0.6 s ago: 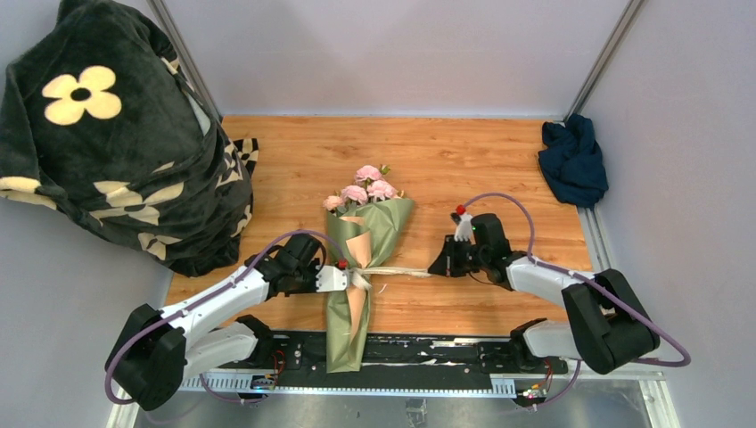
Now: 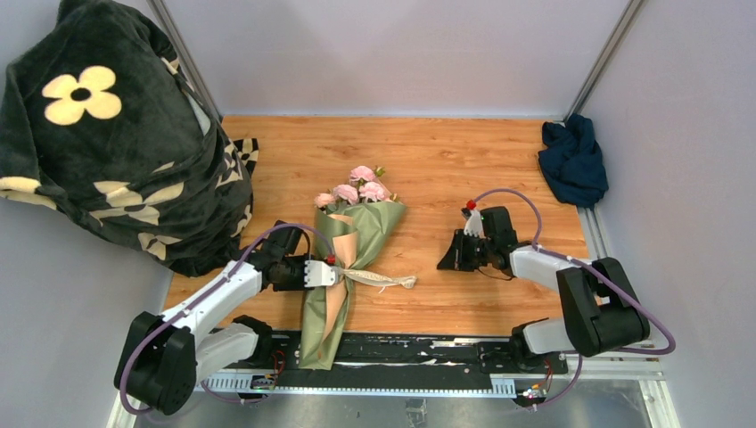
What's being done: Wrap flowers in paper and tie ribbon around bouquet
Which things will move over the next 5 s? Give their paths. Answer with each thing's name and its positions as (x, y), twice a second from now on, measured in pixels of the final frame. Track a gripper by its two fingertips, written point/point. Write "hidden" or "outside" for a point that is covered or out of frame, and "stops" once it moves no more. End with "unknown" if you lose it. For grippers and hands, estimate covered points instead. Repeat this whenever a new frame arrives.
cream ribbon: (372, 278) (368, 277) (363, 277) (359, 277) (352, 276) (343, 274) (335, 277) (331, 278) (328, 278) stops
robot's left gripper: (292, 270)/(291, 282) (303, 257)/(304, 279) (326, 263)/(326, 282) (319, 267)/(319, 267) (295, 287)/(295, 287) (273, 306)/(273, 306) (277, 295)/(267, 312) (292, 273)/(288, 302) (295, 272)/(291, 300) (288, 267)/(282, 295) (286, 283)/(286, 283)
robot's right gripper: (438, 265)/(438, 265) (393, 257)/(396, 255) (382, 264)/(384, 261) (384, 264)/(387, 260) (380, 274)/(389, 260) (376, 296)/(379, 272) (379, 301)/(382, 276) (365, 289)/(372, 262) (359, 279)/(360, 275) (360, 280)/(360, 280) (362, 283)/(362, 283)

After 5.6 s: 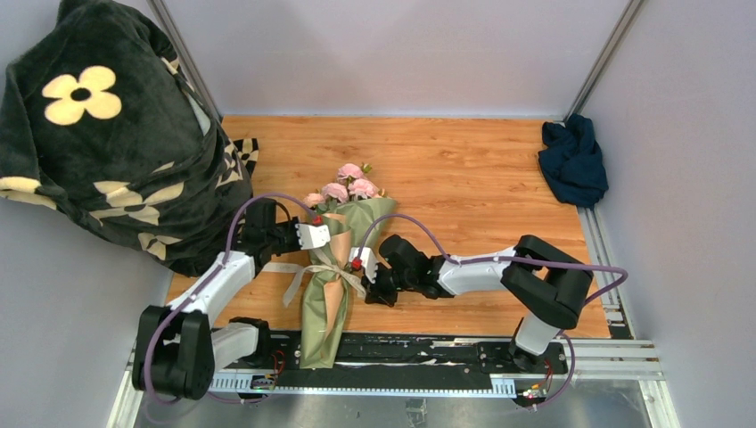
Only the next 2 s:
pink flower bouquet in green paper: (339, 255) (339, 255) (341, 255) (362, 249) (370, 247)
cream ribbon: (318, 275) (327, 275) (334, 276) (348, 268) (353, 263)
robot's left gripper: (295, 232)/(295, 232) (298, 234)/(298, 234) (312, 244)/(312, 244) (342, 226)/(342, 226) (306, 202)/(316, 236)
robot's right gripper: (366, 302)/(366, 302) (381, 312)/(381, 312) (378, 317)/(384, 300) (393, 259)/(406, 251) (461, 218)/(484, 216)

